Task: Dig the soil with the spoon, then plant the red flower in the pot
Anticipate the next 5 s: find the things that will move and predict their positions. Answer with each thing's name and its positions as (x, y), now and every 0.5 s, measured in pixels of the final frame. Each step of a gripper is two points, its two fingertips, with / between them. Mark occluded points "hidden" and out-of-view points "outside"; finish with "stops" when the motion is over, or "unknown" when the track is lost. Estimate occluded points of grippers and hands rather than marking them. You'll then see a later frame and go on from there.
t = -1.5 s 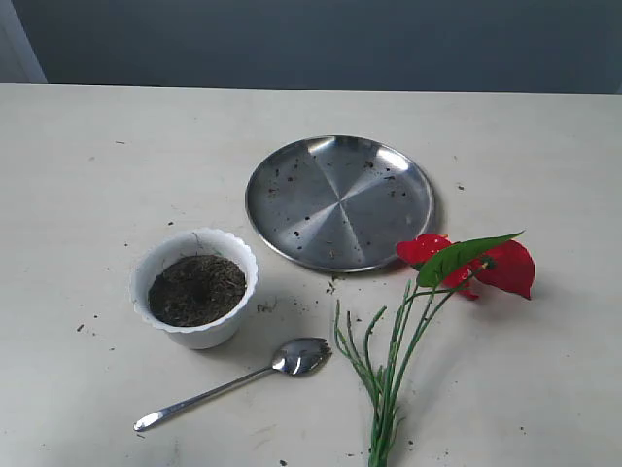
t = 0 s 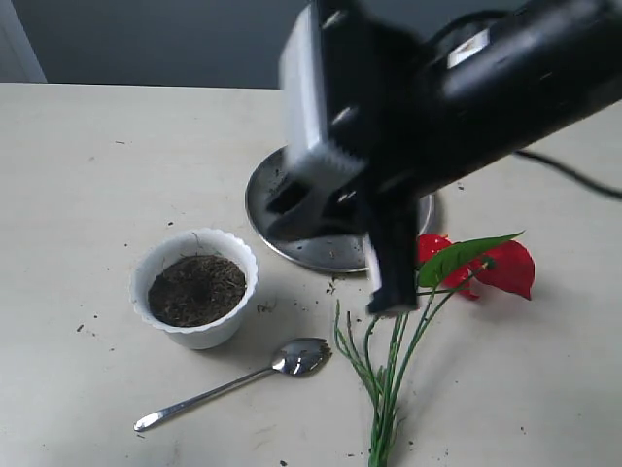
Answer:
white pot of soil: (194, 288) (194, 288) (194, 288) (194, 285) (194, 280) stops
robot's right gripper: (267, 244)/(264, 219) (172, 444)/(155, 386) (176, 436)/(160, 387) (183, 425)/(169, 379) (184, 435)/(166, 391) (181, 442)/(164, 399) (186, 408)/(170, 370) (165, 389)/(151, 348) (145, 434)/(133, 390) (155, 442)/(141, 401) (162, 431)/(150, 393)

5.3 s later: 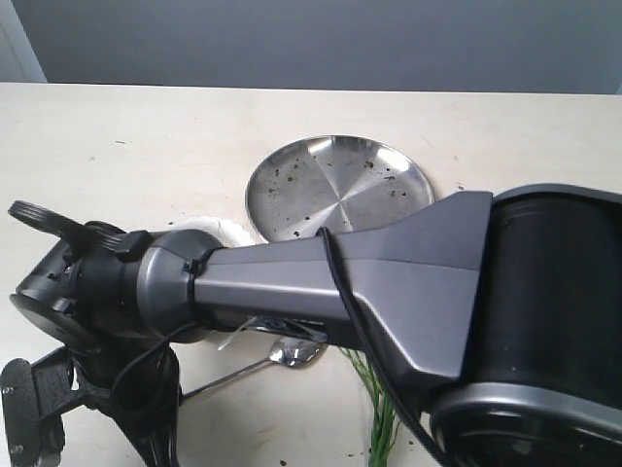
metal spoon: (237, 374) (227, 376) (196, 315) (151, 212) (154, 183) (168, 191) (176, 197) (175, 183) (176, 191) (178, 199) (231, 122)
robot's right gripper: (160, 418)/(157, 407) (149, 424)/(146, 411) (45, 380)/(44, 363) (20, 139)/(28, 125) (106, 135)/(116, 125) (132, 144)/(142, 135) (129, 121)/(141, 114) (140, 133)/(152, 126) (138, 130)/(149, 122) (141, 141)/(153, 133) (218, 27)/(231, 24)

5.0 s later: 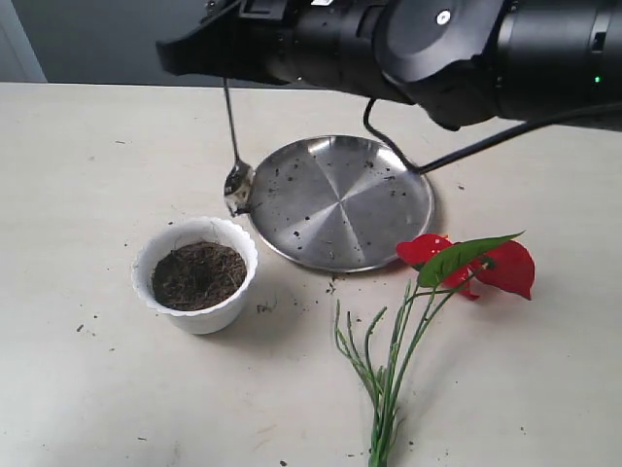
metal spoon: (231, 122) (333, 151) (340, 169) (347, 186) (350, 200) stops
red flower with green stems: (428, 326) (428, 326) (428, 326) (428, 326) (428, 326) (428, 326) (428, 326) (428, 326) (428, 327) (429, 329) (426, 311)
robot's right gripper: (218, 27)/(231, 24) (320, 81)/(329, 79) (295, 114)/(301, 109) (301, 157)/(307, 152) (296, 158)/(310, 147) (316, 131)/(338, 128) (363, 218)/(399, 216) (369, 325)/(421, 335) (365, 301)/(416, 311) (385, 327)/(435, 342) (385, 328)/(433, 344)

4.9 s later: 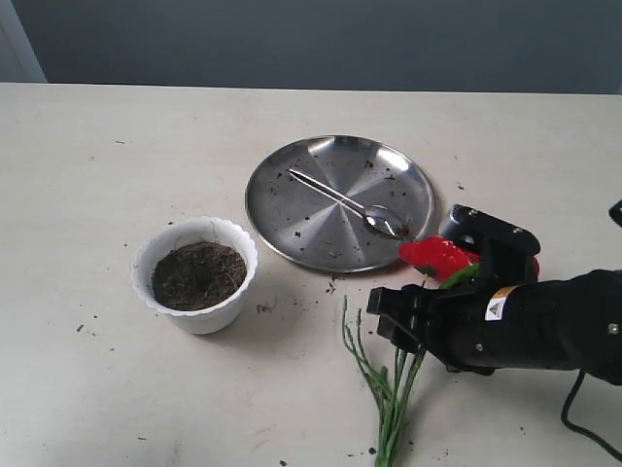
red flower with green stems: (432, 333) (401, 222) (370, 110) (273, 36) (180, 64) (151, 106) (150, 115) (165, 113) (161, 131) (161, 133) (154, 135)
robot's right gripper: (384, 323)/(433, 339) (407, 338)/(413, 340) (405, 244)/(410, 246) (273, 48)/(278, 46) (190, 73)/(194, 70) (180, 148)/(184, 146) (176, 152)/(180, 150) (182, 147)/(186, 144) (193, 185)/(196, 183) (194, 186)/(197, 185) (191, 191)/(194, 189)

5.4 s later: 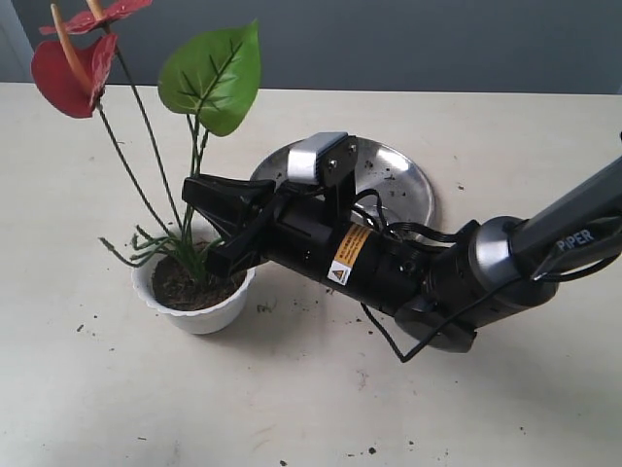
red flower with green stems: (154, 135) (181, 138) (208, 141) (229, 143) stops
robot's right gripper: (192, 192)/(195, 190) (193, 190)/(196, 189) (184, 206)/(211, 192) (171, 152)/(202, 138) (248, 125)/(280, 128) (247, 78)/(282, 83) (297, 61)/(297, 61) (341, 141)/(341, 141) (340, 142)/(340, 142) outside outside

